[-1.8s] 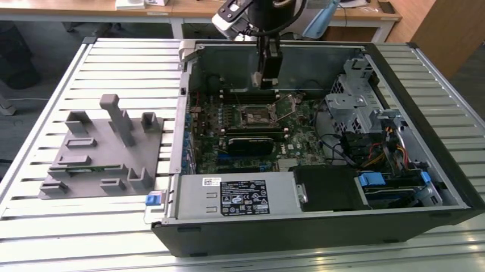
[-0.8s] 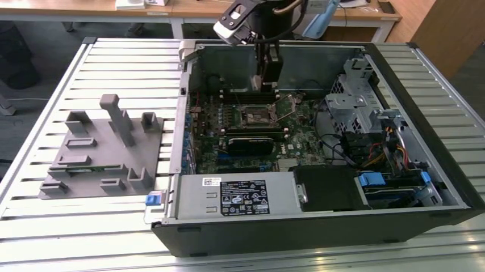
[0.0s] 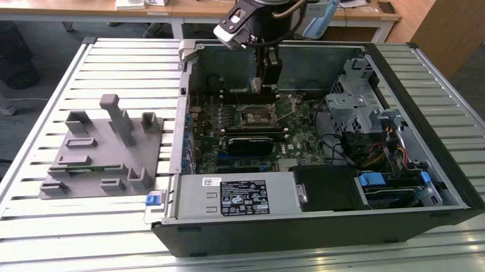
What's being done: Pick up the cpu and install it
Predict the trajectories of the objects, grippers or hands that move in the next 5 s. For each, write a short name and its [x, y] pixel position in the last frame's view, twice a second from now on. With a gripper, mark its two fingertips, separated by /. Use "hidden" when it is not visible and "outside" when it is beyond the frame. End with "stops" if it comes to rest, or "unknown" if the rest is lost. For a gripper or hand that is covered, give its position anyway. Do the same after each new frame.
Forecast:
silver square CPU: [261, 85] [260, 86] [260, 87] [260, 89] [260, 91] [259, 93] [259, 95] [259, 97] [259, 99] [259, 101] [259, 103]
gripper: [264, 96]/[261, 82] [264, 97]/[261, 83] [264, 98]/[260, 84] [263, 99]/[259, 85] [262, 101]/[259, 88] [262, 104]/[259, 90] [263, 105]/[259, 92] [263, 107]/[259, 94] [262, 109]/[259, 96] [262, 112]/[259, 98] [261, 114]/[258, 101]

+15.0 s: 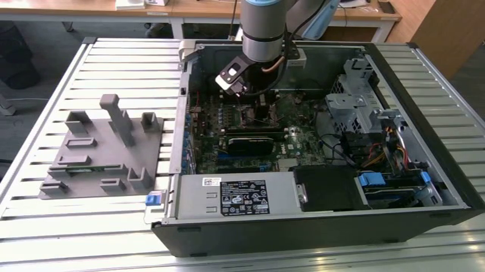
gripper: [257, 124]/[255, 111] [257, 124]/[255, 111] [257, 125]/[255, 110] [258, 125]/[255, 110] [258, 123]/[256, 108] [258, 120]/[256, 109] [257, 116]/[257, 111] [257, 113]/[257, 112] stops

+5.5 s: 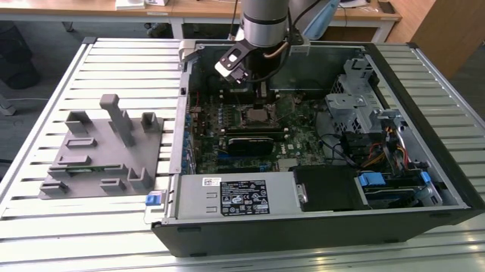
gripper: [258, 109]/[258, 109] [258, 107]/[258, 107] [258, 104]/[258, 104] [259, 98]/[259, 98] [260, 94]/[260, 94] [260, 97]/[260, 97] [262, 98]/[262, 98] [266, 98]/[266, 98] [268, 98]/[268, 98] [272, 98]/[272, 98] [276, 98]/[276, 98]

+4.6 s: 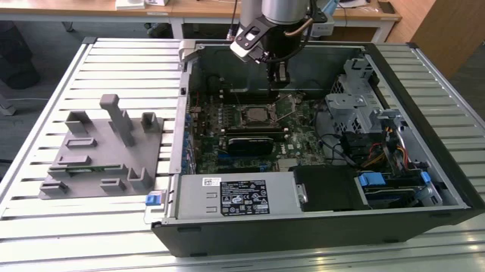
gripper: [273, 98]/[273, 98] [276, 98]/[276, 98] [279, 98]/[279, 98] [283, 98]/[282, 98] [286, 98]/[286, 98] [289, 98]/[289, 98] [294, 99]/[293, 98] [296, 99]/[296, 99] [298, 99]/[298, 99] stops

